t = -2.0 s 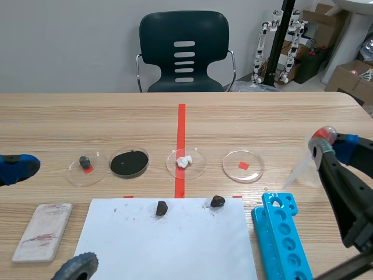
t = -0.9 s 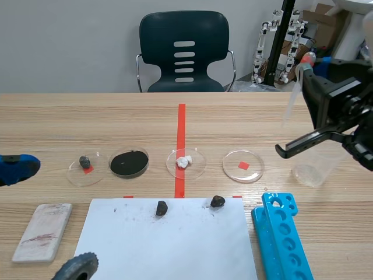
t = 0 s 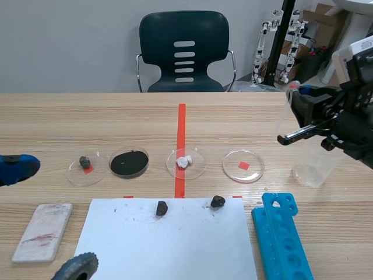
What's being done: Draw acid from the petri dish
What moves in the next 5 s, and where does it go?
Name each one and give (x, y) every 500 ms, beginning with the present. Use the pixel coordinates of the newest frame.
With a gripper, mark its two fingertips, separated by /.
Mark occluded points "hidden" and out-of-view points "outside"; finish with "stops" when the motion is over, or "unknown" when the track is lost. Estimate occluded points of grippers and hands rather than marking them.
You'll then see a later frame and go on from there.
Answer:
clear plastic dropper with red tape: (287, 105) (261, 122) (250, 129) (253, 137) (254, 139) stops
robot's right gripper: (295, 92)/(296, 92) (269, 108)/(270, 108) (256, 114)/(257, 113) (258, 122)/(259, 121) (257, 123)/(258, 122) (260, 127)/(261, 126) stops

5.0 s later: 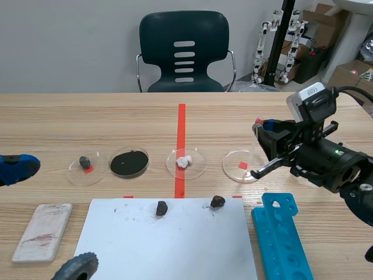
clear plastic dropper with red tape: (255, 140) (255, 140) (255, 140) (255, 140) (254, 140) (254, 140) (254, 140) (254, 139) (253, 138) (248, 136) (252, 126)
robot's right gripper: (258, 126)/(262, 124) (258, 126)/(262, 124) (258, 126)/(262, 124) (258, 126)/(262, 124) (258, 126)/(262, 124) (258, 126)/(262, 124) (258, 126)/(262, 124) (258, 125)/(262, 123) (258, 125)/(262, 123) (254, 119)/(258, 116) (241, 112)/(245, 109)

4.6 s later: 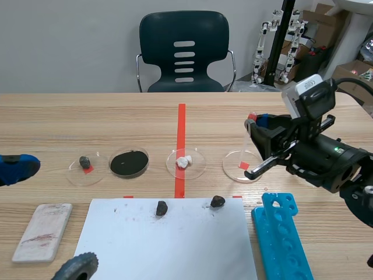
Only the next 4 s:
clear plastic dropper with red tape: (247, 135) (253, 124) (260, 112) (259, 109) stops
robot's right gripper: (251, 121)/(255, 119) (243, 109)/(248, 106) (265, 91)/(271, 88) stops

